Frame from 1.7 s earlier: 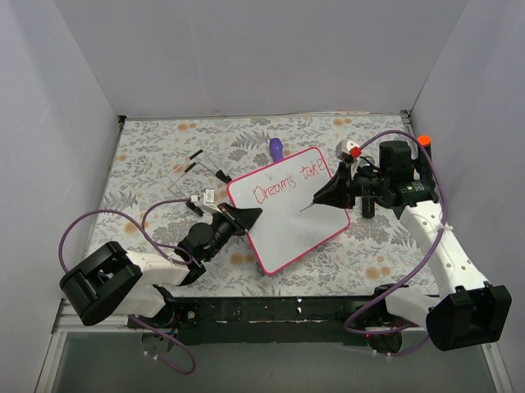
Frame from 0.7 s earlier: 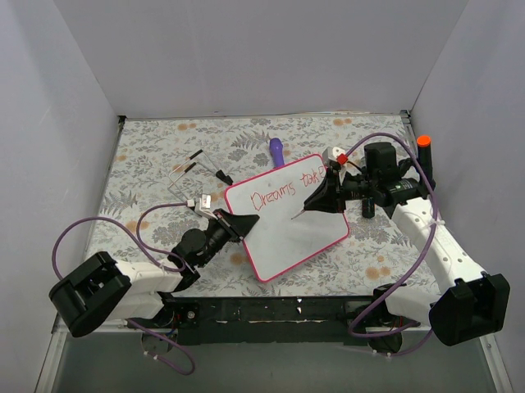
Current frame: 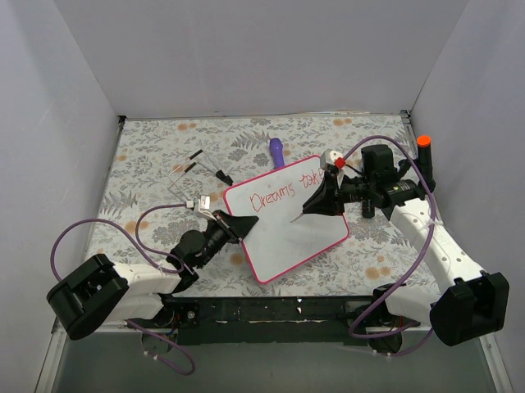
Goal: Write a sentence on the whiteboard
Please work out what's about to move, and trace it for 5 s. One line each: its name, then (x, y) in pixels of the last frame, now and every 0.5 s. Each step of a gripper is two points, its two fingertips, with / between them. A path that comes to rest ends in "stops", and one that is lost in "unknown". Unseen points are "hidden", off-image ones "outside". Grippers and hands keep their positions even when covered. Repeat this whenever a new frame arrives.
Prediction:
red marker pen: (308, 210) (308, 208) (308, 206) (306, 208) (299, 214) (293, 209) (283, 206) (274, 206) (271, 206) (271, 210) (274, 218)
robot's right gripper: (302, 209)/(302, 207) (302, 201)/(302, 199) (302, 201)/(302, 199) (301, 206)/(301, 204) (294, 213)/(294, 211) (286, 211)/(286, 208) (277, 207)/(277, 204) (266, 208)/(266, 206) (263, 208)/(264, 206) (262, 212)/(263, 210) (266, 220)/(266, 218)

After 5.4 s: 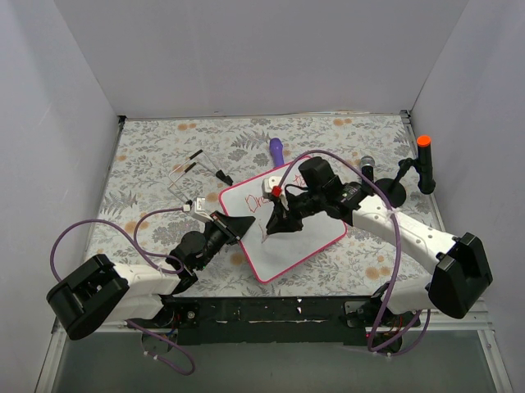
red marker pen: (273, 228) (271, 221) (274, 212) (276, 209) (281, 208) (284, 211) (284, 205) (277, 201) (277, 204) (279, 213) (280, 214)
robot's right gripper: (265, 231)/(265, 229) (263, 222)/(263, 219) (266, 214)/(266, 212) (266, 215)/(266, 213) (275, 209)/(275, 206) (277, 212)/(277, 210) (277, 206)/(278, 204) (270, 203)/(271, 200) (270, 204)/(271, 202) (273, 217)/(273, 215) (274, 217)/(275, 215)

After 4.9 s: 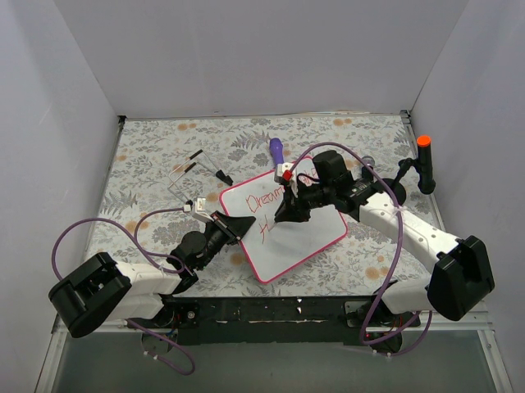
red marker pen: (281, 216) (279, 207) (280, 204) (280, 204) (281, 204) (282, 206) (283, 209) (283, 208) (283, 212) (285, 212) (288, 204)
robot's right gripper: (274, 218)/(274, 216) (272, 206)/(273, 204) (273, 204)/(274, 202) (274, 205)/(274, 203) (274, 205)/(274, 203) (276, 209)/(277, 207) (276, 210)/(276, 208) (277, 207)/(278, 205) (277, 214)/(277, 211) (278, 214)/(279, 212) (282, 204)/(282, 202)

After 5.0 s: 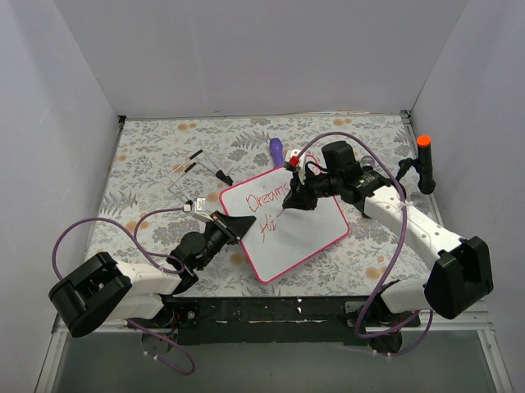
red marker pen: (288, 204) (286, 205) (287, 209) (289, 207) (288, 204) (291, 216) (290, 208) (291, 198) (291, 196) (293, 205) (294, 205)
robot's right gripper: (282, 204)/(282, 202) (280, 207)/(281, 205) (281, 213)/(281, 211) (282, 210)/(283, 208) (282, 205)/(282, 203) (285, 217)/(286, 215) (280, 221)/(280, 219) (286, 197)/(286, 195) (284, 194)/(285, 193) (288, 208)/(288, 206) (288, 206)/(288, 205)

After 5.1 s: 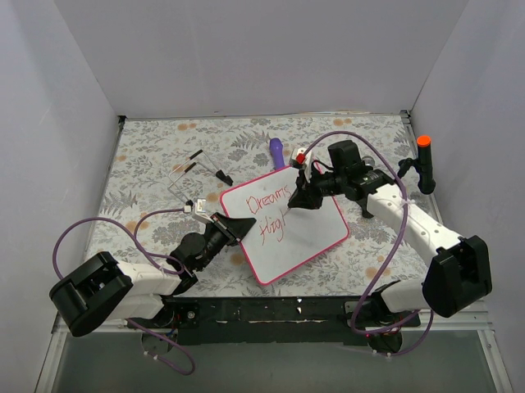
red marker pen: (294, 203) (295, 201) (297, 205) (301, 202) (303, 201) (305, 200) (308, 198) (312, 196) (309, 196) (309, 199) (309, 204)
robot's right gripper: (287, 203)/(288, 201) (290, 200)/(290, 199) (291, 208)/(292, 206) (295, 201)/(296, 199) (297, 200)/(298, 198) (299, 202)/(299, 200) (308, 194)/(309, 192) (309, 194)/(310, 192) (303, 196)/(304, 194) (303, 197)/(304, 196) (304, 206)/(305, 204)

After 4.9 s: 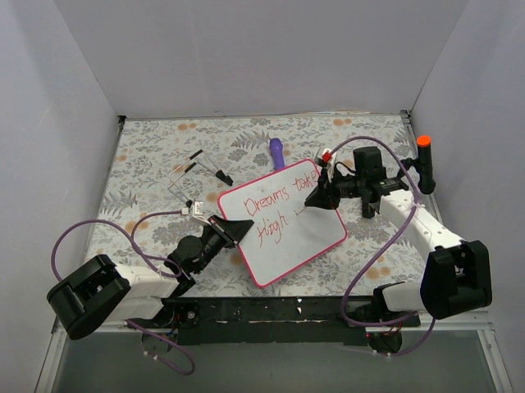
red marker pen: (309, 202) (310, 208) (308, 199) (309, 197) (312, 203) (312, 204) (314, 201) (317, 199) (317, 203) (314, 200) (319, 192)

